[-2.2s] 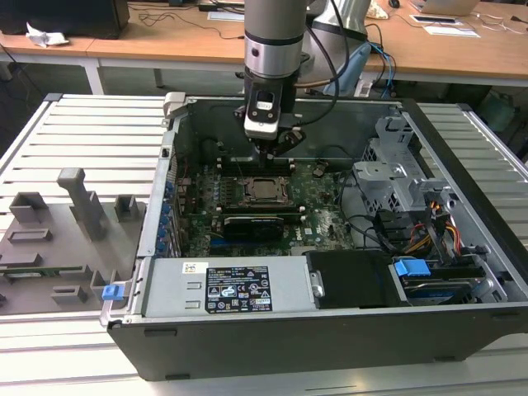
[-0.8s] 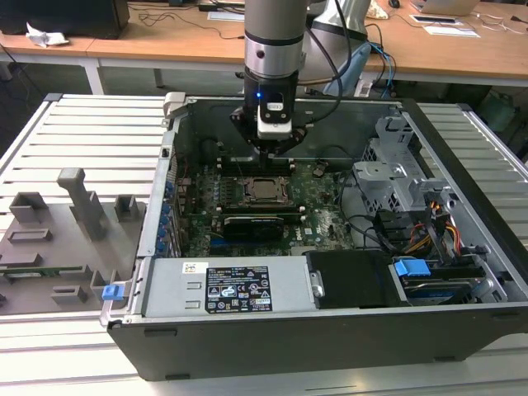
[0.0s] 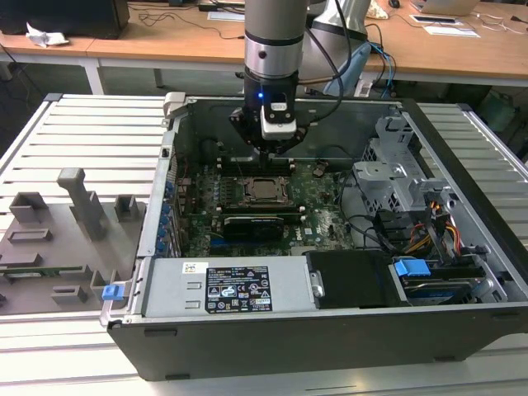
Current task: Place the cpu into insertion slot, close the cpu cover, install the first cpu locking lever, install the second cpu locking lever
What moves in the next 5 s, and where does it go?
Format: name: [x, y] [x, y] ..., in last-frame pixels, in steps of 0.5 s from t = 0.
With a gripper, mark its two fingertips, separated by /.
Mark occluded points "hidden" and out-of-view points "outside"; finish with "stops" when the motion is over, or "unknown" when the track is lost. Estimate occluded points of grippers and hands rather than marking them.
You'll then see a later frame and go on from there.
gripper: [265, 168]/[265, 168] [265, 168]/[265, 167] [265, 167]/[265, 167] [265, 167]/[264, 167] [264, 167]/[264, 167] [260, 167]/[259, 167] [250, 168]/[249, 168] [241, 168]/[241, 168] [236, 168]/[235, 168] [232, 168]/[231, 168] [229, 166]/[228, 166]

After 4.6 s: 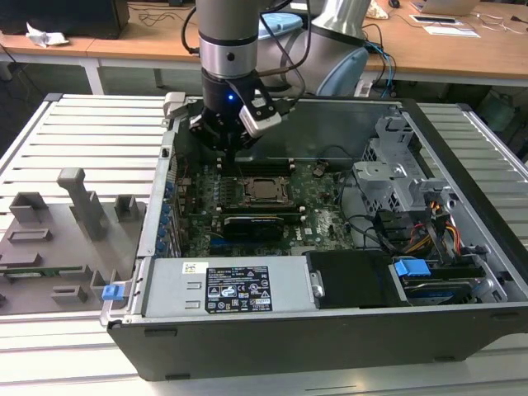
gripper: [231, 168]/[231, 168] [228, 166]/[228, 166] [228, 163]/[227, 163] [227, 160]/[227, 160] [228, 159]/[228, 159] [229, 159]/[228, 159] [233, 159]/[233, 160] [236, 160]/[235, 160] [237, 160]/[236, 160] stops

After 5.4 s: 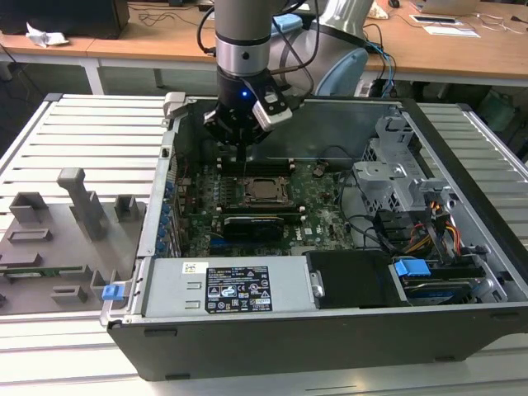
first metal CPU locking lever: [245, 167] [253, 167] stops

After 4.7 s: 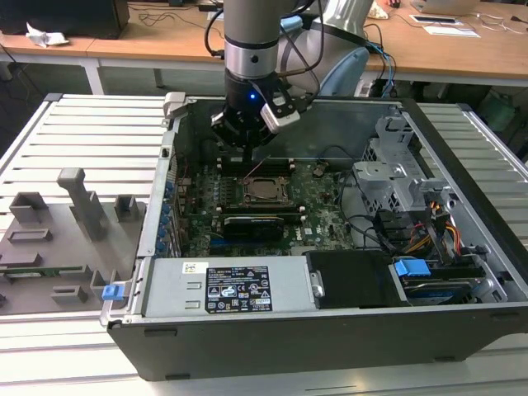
first metal CPU locking lever: [257, 167] [257, 167] [257, 167] [257, 167] [257, 167] [259, 168] [261, 170] [262, 171] [262, 173] stops
gripper: [248, 163]/[247, 163] [248, 163]/[247, 163] [250, 163]/[249, 163] [253, 164]/[253, 164] [257, 165]/[256, 165] [260, 165]/[259, 165] [263, 166]/[263, 166] [265, 168]/[265, 168] [267, 169]/[267, 169] [271, 172]/[271, 172] [272, 174]/[272, 174]

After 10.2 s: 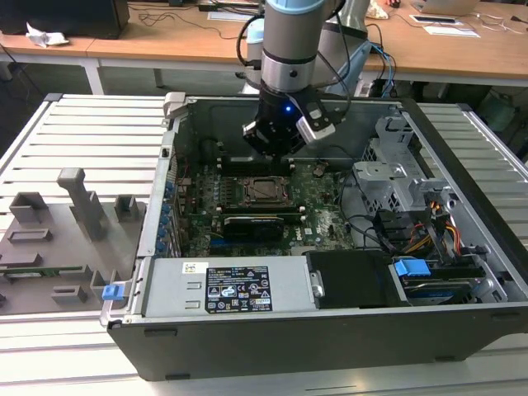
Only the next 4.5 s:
gripper: [275, 170]/[275, 170] [275, 172]/[275, 172] [276, 182]/[276, 182] [276, 190]/[276, 190] [277, 195]/[276, 196] [268, 199]/[268, 199] [258, 200]/[257, 200] [255, 202]/[254, 202] stops

